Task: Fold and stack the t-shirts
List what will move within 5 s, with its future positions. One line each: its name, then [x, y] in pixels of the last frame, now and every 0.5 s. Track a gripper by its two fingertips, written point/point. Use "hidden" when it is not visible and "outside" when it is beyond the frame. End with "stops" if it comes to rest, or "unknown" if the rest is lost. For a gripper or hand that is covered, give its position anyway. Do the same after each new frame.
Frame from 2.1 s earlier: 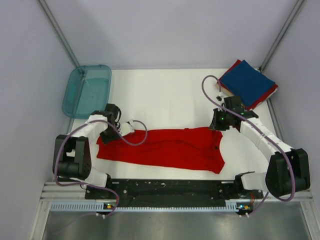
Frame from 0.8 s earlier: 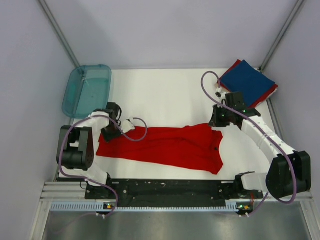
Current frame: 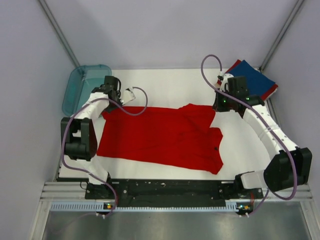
red t-shirt: [161, 136] [161, 145] stops
robot's left gripper: [108, 109]/[108, 109] [108, 128]/[108, 128] [108, 133]/[108, 135] [149, 117]/[150, 123] [185, 139]/[185, 145] [187, 137]/[188, 144] [185, 147]/[185, 147] [186, 143]/[186, 143] [183, 146]/[183, 146] [182, 138]/[182, 138] [179, 134]/[181, 136]
robot's right gripper: [214, 108]/[214, 107] [212, 128]/[212, 128] [207, 146]/[207, 146] [202, 157]/[203, 157] [203, 156]/[203, 156] [203, 156]/[203, 156] [203, 155]/[203, 155] [203, 155]/[203, 155] [202, 154]/[203, 154] [204, 136]/[205, 136] [205, 133]/[209, 134]

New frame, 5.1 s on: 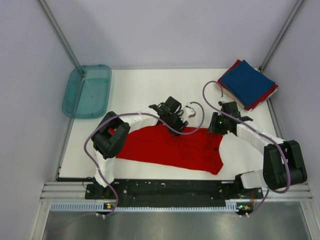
red t-shirt: [161, 145] [161, 143] [160, 134] [158, 130] [161, 129] [167, 121] [167, 121] [167, 121] [167, 123] [168, 122] [169, 117]
robot's left gripper: [178, 131]/[180, 135] [168, 122]/[169, 125] [127, 126]/[129, 129] [117, 135]/[118, 136] [121, 147]/[122, 149] [132, 144]/[134, 148] [133, 155]/[133, 163] [132, 156]/[131, 163] [131, 159]/[131, 159] [131, 159]/[131, 159] [139, 141]/[139, 141]
robot's right gripper: [208, 131]/[212, 132] [215, 134]/[215, 134] [200, 98]/[201, 98] [208, 106]/[209, 107] [205, 109]/[206, 109] [194, 81]/[197, 82] [173, 117]/[177, 109] [169, 174]/[166, 164] [164, 174]/[163, 172] [167, 169]/[167, 168] [169, 147]/[169, 146]

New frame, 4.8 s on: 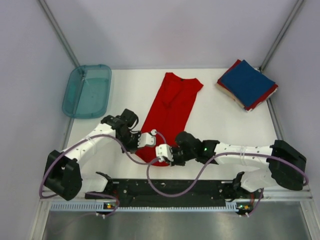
red t-shirt: [169, 119] [171, 111] [171, 109] [171, 109] [171, 109] [171, 109] [171, 109] [171, 109] [169, 117] [166, 120] [165, 122]
robot's left gripper: [135, 153]/[135, 153] [151, 121]/[151, 121] [154, 111]/[154, 111] [154, 105]/[155, 109] [145, 93]/[148, 99] [146, 125]/[144, 133] [144, 126]/[142, 135] [143, 130]/[143, 130] [143, 141]/[143, 141] [142, 148]/[142, 148] [140, 151]/[140, 151]
robot's right gripper: [167, 162]/[167, 161] [179, 124]/[179, 124] [184, 115]/[184, 115] [186, 114]/[187, 114] [184, 116]/[189, 112] [178, 149]/[180, 140] [179, 145]/[179, 143] [180, 143]/[180, 142] [180, 151]/[181, 144] [179, 160]/[178, 152] [178, 157]/[178, 156]

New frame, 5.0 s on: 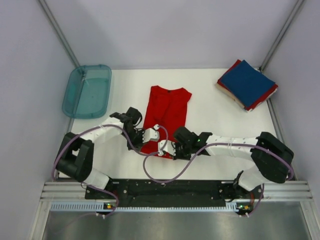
red t-shirt: [165, 122] [162, 139] [162, 137] [163, 129] [163, 129] [162, 129] [161, 128] [167, 122] [190, 103] [206, 89] [217, 79]
robot's left gripper: [139, 151]/[139, 151] [133, 159]/[133, 159] [141, 126]/[141, 126] [151, 108]/[151, 109] [145, 101]/[148, 105] [143, 127]/[145, 129] [143, 127]/[145, 129] [131, 116]/[136, 119] [126, 111]/[131, 115] stops
robot's right gripper: [178, 157]/[178, 157] [178, 165]/[178, 164] [183, 129]/[183, 129] [188, 119]/[188, 119] [189, 113]/[198, 114] [178, 119]/[186, 124] [176, 120]/[177, 121] [182, 114]/[182, 114] [202, 91]/[203, 91] [215, 72]/[215, 72] [227, 66]/[227, 66]

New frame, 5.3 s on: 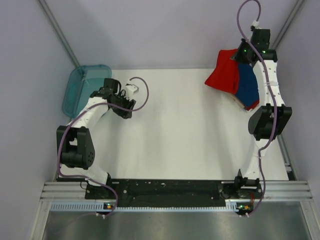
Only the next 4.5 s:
red t-shirt: [225, 73] [238, 71] [243, 79] [247, 81] [249, 82] stops
robot's left gripper: [125, 112]/[131, 117] [125, 112]/[131, 117] [125, 113]/[131, 117] [124, 113]/[130, 117] [124, 114]/[130, 118] [123, 114]/[129, 118] [123, 114]/[129, 119] [119, 112]/[127, 119] [114, 111]/[129, 117] [113, 113]/[128, 117]
robot's right gripper: [232, 58]/[233, 59] [253, 57]/[254, 57] [264, 79]/[264, 80] [268, 78]/[269, 78] [274, 78]/[283, 84] [266, 69]/[267, 69] [251, 86]/[251, 86] [251, 67]/[266, 74] [224, 110]/[241, 111] [225, 116]/[242, 117]

